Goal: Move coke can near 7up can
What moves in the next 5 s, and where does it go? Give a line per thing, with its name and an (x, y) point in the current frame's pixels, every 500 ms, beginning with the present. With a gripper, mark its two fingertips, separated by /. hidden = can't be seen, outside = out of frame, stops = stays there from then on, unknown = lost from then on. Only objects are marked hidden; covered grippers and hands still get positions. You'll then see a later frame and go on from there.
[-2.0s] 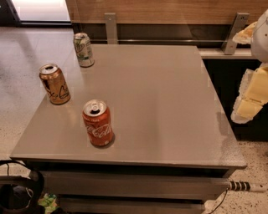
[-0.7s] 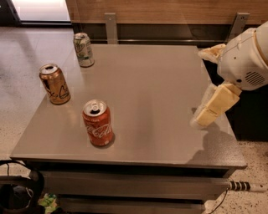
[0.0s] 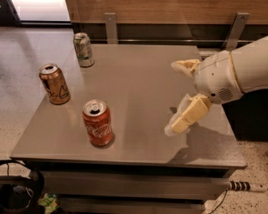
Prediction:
robot gripper: (167, 132)/(172, 65) (161, 136)/(167, 69) (158, 136)/(164, 70) (142, 143)/(147, 79) (129, 146)/(132, 83) (118, 143)/(121, 82) (110, 143)/(113, 84) (100, 145)/(105, 90) (82, 139)/(89, 102) (81, 135)/(87, 105) (80, 134)/(87, 105)

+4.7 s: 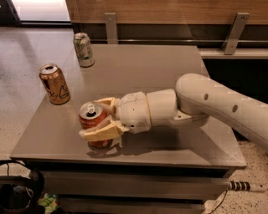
red coke can: (95, 125) (95, 125) (99, 112) (114, 83) (121, 61) (124, 47) (124, 43) (124, 42) (124, 45) (122, 49) (121, 53)
robot gripper: (81, 134)/(87, 105) (80, 134)/(86, 105) (84, 119)/(93, 92) (99, 86)/(109, 65) (107, 61)/(117, 43) (110, 47)/(120, 30) (111, 43)/(120, 28) (112, 41)/(120, 27) (112, 44)/(120, 31) (111, 48)/(119, 36) (110, 52)/(118, 41)

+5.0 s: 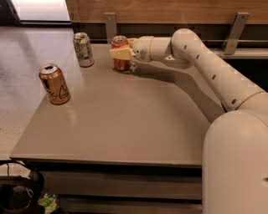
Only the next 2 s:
red coke can: (121, 53) (116, 53) (113, 53) (112, 53) (111, 53)
robot gripper: (110, 52)/(118, 41) (105, 51)/(113, 40) (102, 51)/(111, 40) (100, 52)/(109, 39) (98, 53)/(108, 39)

